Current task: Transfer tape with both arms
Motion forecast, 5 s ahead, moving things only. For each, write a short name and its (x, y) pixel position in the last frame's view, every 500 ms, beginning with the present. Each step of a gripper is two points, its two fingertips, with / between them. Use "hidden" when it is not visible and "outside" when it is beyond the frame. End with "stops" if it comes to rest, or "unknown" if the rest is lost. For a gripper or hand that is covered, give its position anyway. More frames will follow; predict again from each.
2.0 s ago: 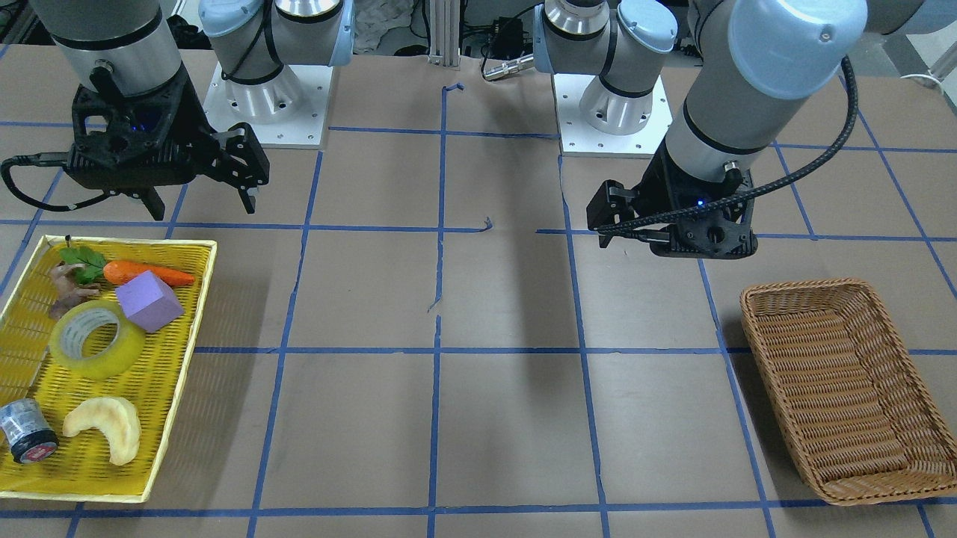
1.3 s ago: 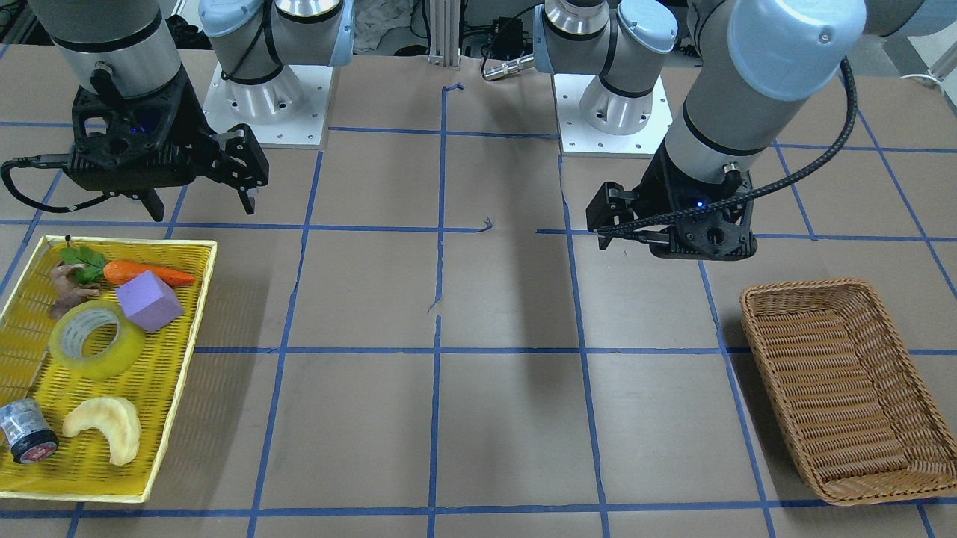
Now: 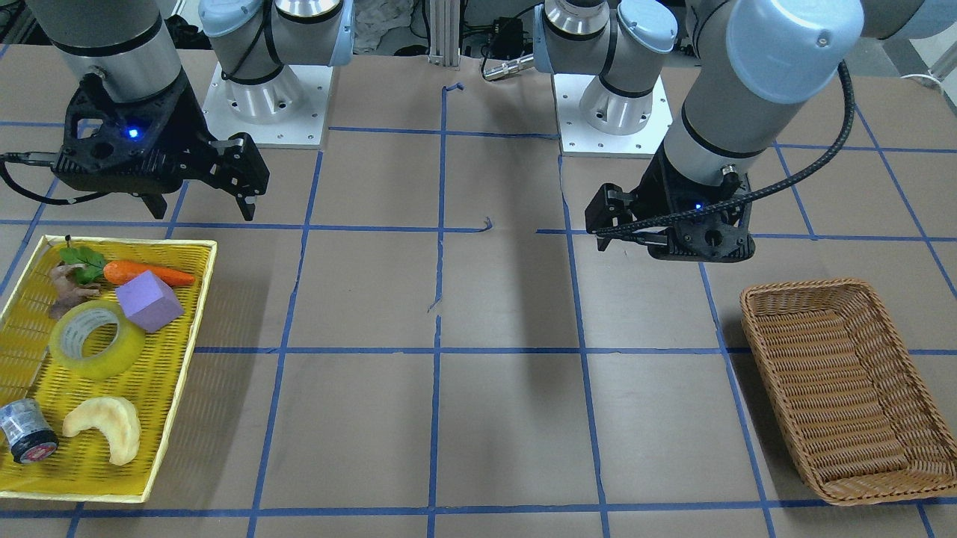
yellow tape roll: (97, 339) (97, 339) (97, 339) (97, 339) (97, 339) (97, 339) (97, 339) (97, 339) (66, 353) (120, 381) (199, 403)
robot's right gripper: (249, 215)/(169, 213) (251, 214)/(172, 212) (246, 218)/(167, 217) (178, 252)/(101, 264) (105, 303)/(40, 331) (89, 329)/(26, 359) (93, 338)/(35, 366) (84, 347)/(50, 364) (41, 365)/(25, 371) (36, 399)/(18, 407) (172, 414)/(154, 419)

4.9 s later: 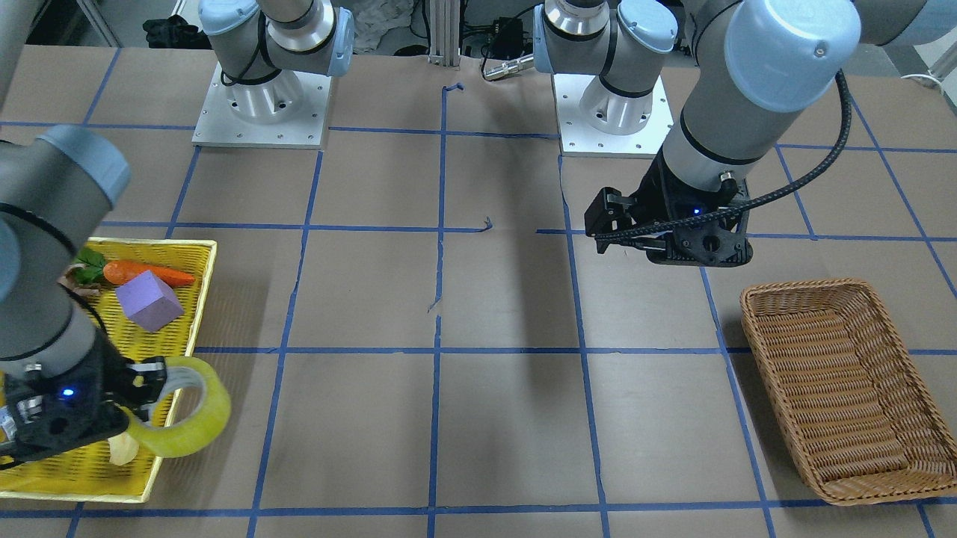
yellow tape roll: (179, 407) (308, 384) (432, 363) (429, 358) stops
robot's left gripper: (672, 250)/(602, 248) (672, 251)/(603, 248) (672, 252)/(603, 249) (673, 253)/(603, 250) (673, 253)/(603, 250) (670, 258)/(600, 256) (602, 280)/(533, 280) (504, 323)/(440, 321) (476, 332)/(418, 330) (483, 338)/(429, 336) (480, 350)/(431, 346)
robot's right gripper: (143, 413)/(125, 419) (339, 389)/(324, 391) (408, 358)/(395, 359) (414, 348)/(401, 349) (426, 350)/(378, 353) (374, 323)/(304, 325) (287, 247)/(207, 248) (274, 200)/(192, 200) stops

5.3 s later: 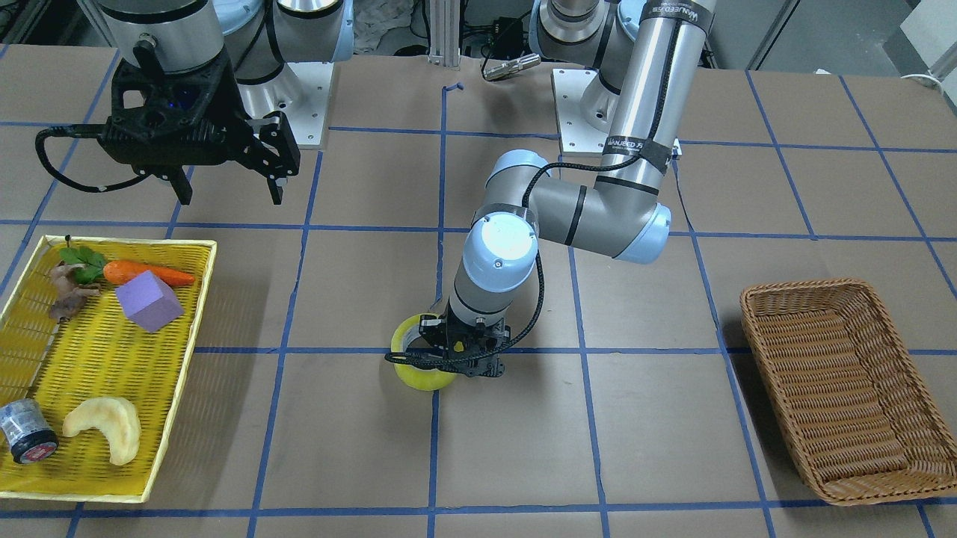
yellow tape roll: (426, 353) (489, 353) (553, 353) (652, 348) (750, 343) (827, 342) (828, 356) (828, 370) stops
robot's left gripper: (466, 353)/(444, 351) (493, 362)/(480, 361) (590, 354)/(577, 353) (725, 333)/(712, 334) (820, 324)/(807, 324) (861, 348)/(848, 348) (861, 362)/(849, 362) (901, 361)/(857, 362) (863, 351)/(801, 356) (760, 319)/(698, 322) (688, 276)/(621, 273)

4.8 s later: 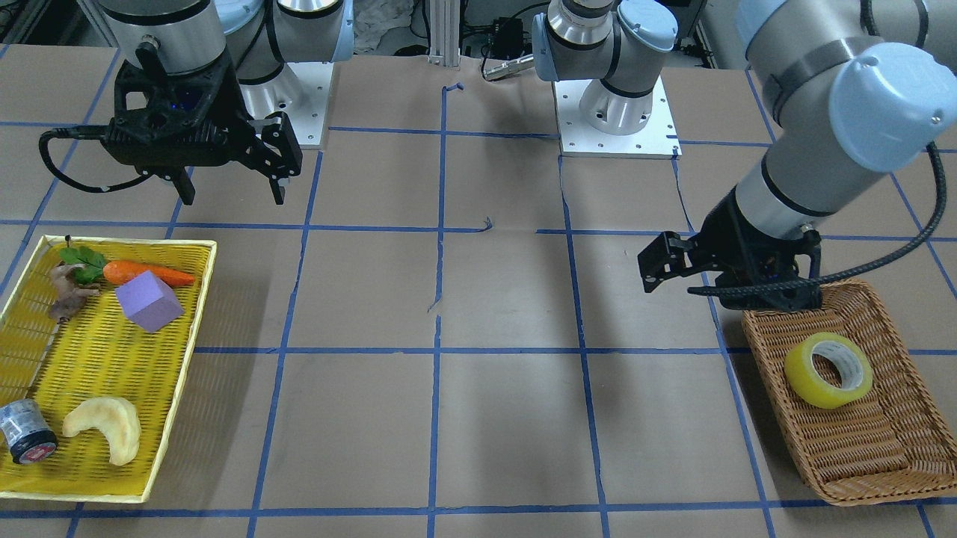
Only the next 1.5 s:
robot's left gripper: (715, 288)/(649, 287) (672, 269)/(604, 265) (666, 253)/(599, 250) (666, 260)/(599, 257)

